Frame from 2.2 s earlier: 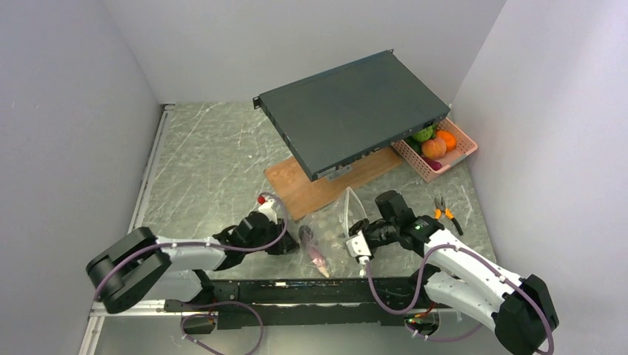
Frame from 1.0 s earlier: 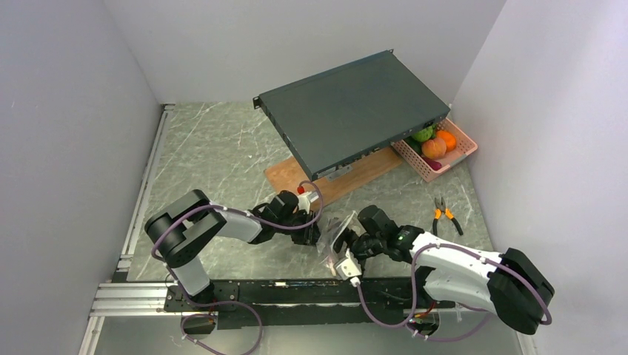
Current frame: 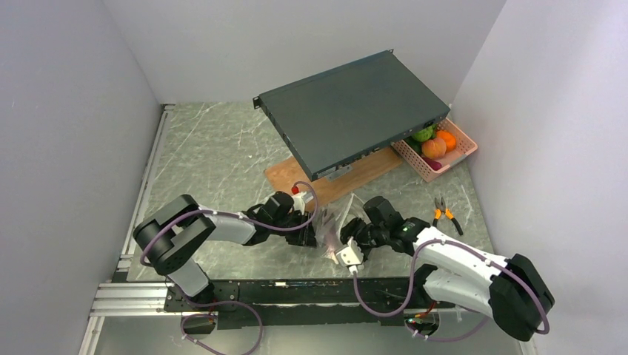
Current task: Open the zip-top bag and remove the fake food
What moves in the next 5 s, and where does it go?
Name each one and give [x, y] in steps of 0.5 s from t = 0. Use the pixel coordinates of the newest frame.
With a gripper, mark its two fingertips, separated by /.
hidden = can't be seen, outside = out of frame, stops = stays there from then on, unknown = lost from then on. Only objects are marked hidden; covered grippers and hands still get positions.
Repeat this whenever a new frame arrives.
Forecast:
clear zip-top bag: [335, 230] [336, 231] [339, 235] [343, 236] [346, 237] [347, 237] [350, 241] [352, 244] [348, 238] [342, 229] [339, 219]
purple fake eggplant: [330, 236] [331, 238] [331, 245] [332, 241] [338, 237] [342, 239] [345, 244] [345, 244] [345, 238] [351, 228] [351, 220]
robot's left gripper: [317, 245]/[320, 245] [315, 237]/[320, 239] [314, 238]/[320, 239] [317, 237]/[323, 239] [323, 235]/[328, 237] [321, 235]/[326, 237] [305, 228]/[315, 236] [323, 240]/[331, 251] [325, 242]/[325, 242] [308, 235]/[308, 235] [303, 231]/[303, 231]
robot's right gripper: [345, 243]/[338, 232] [337, 250]/[336, 249] [340, 250]/[335, 243] [345, 244]/[337, 232] [343, 243]/[328, 226] [340, 242]/[333, 234] [348, 252]/[342, 241] [345, 251]/[340, 240] [346, 243]/[342, 231] [348, 233]/[344, 221] [345, 223]/[343, 210]

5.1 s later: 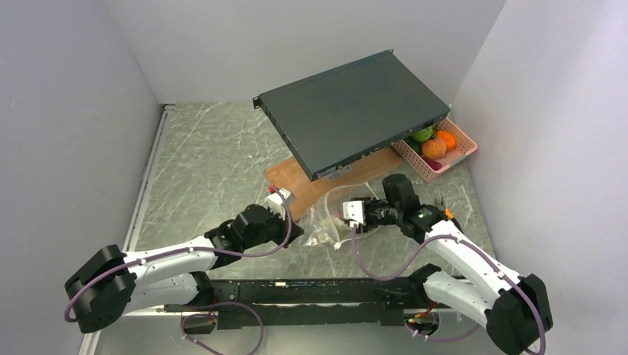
clear zip-top bag: [338, 217] [338, 239] [340, 244] [342, 243] [336, 239] [328, 239] [327, 240] [326, 241] [325, 242] [326, 242] [330, 239]
purple fake eggplant: [351, 218] [350, 242] [351, 241] [353, 239] [346, 232] [345, 231] [353, 239] [358, 242] [362, 241] [367, 236] [378, 214]
robot's left gripper: [303, 230]/[303, 230] [305, 243]/[305, 243] [305, 245]/[305, 245] [311, 247]/[311, 247] [306, 243]/[306, 243] [293, 239]/[293, 239] [290, 239]/[290, 239] stops
robot's right gripper: [346, 220]/[345, 208] [354, 246]/[349, 233] [356, 247]/[348, 226] [355, 243]/[351, 232] [351, 229]/[349, 218] [356, 235]/[354, 224] [366, 240]/[362, 229] [372, 243]/[367, 232] [377, 243]/[373, 232] [384, 242]/[383, 230] [389, 226]/[394, 216]

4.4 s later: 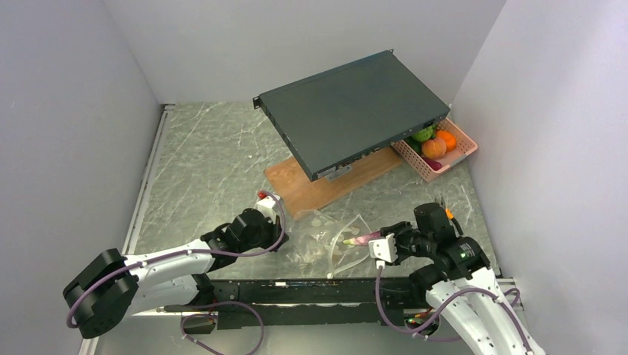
clear zip-top bag: [326, 242] [330, 240] [326, 230] [321, 225] [319, 226] [319, 226] [319, 225] [319, 223] [318, 220] [304, 205] [268, 196]
purple fake eggplant: [366, 238] [377, 216] [393, 193] [420, 165] [442, 142] [450, 130] [452, 128] [451, 134] stops
robot's left gripper: [288, 237]/[288, 237] [290, 234]/[290, 234] [285, 233]/[285, 233] [281, 232]/[281, 232] [280, 231]/[280, 231] [279, 231]/[279, 231] [280, 228]/[280, 228] [281, 227]/[281, 227] [281, 225]/[281, 225] [272, 217]/[272, 217] [236, 209]/[236, 209]
robot's right gripper: [383, 243]/[382, 231] [388, 229]/[392, 218] [391, 209]/[399, 201] [423, 185]/[432, 185] [436, 156]/[445, 159] [448, 138]/[457, 141] [445, 143]/[454, 143] [441, 142]/[461, 144] [443, 143]/[463, 144] [437, 161]/[458, 160] [426, 180]/[447, 174]

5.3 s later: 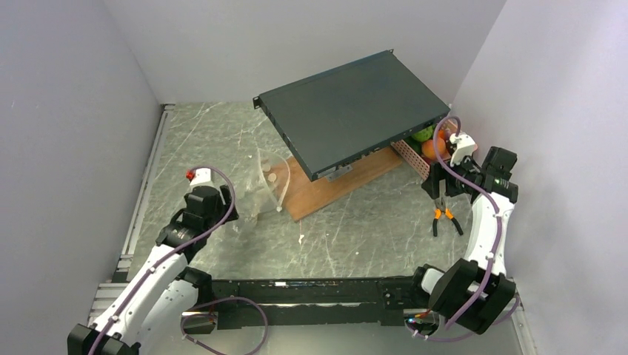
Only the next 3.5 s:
robot's left gripper: [212, 210]/[233, 205] [208, 192]/[237, 187] [209, 183]/[238, 180] stops
robot's right gripper: [423, 185]/[446, 178] [422, 186]/[449, 179] [423, 181]/[451, 180] [430, 179]/[459, 184] stops

